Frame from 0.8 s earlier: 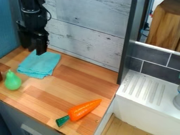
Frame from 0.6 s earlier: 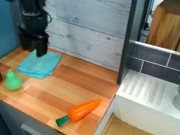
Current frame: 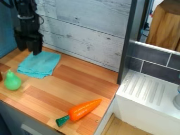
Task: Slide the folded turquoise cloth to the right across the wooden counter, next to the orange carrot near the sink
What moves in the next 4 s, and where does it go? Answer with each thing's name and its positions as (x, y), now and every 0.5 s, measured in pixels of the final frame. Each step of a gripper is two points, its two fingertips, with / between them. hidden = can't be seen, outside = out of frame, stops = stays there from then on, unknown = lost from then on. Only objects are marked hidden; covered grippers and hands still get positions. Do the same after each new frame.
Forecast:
folded turquoise cloth: (39, 64) (39, 64) (39, 64) (50, 69) (73, 78) (86, 82) (89, 83) stops
black robot gripper: (22, 50)/(36, 55) (27, 62)/(40, 66) (28, 65)/(41, 68) (39, 69)/(52, 73) (61, 76)/(74, 81) (73, 80)/(86, 84) (71, 63)/(85, 68) (39, 60)/(54, 65) (19, 58)/(35, 64)

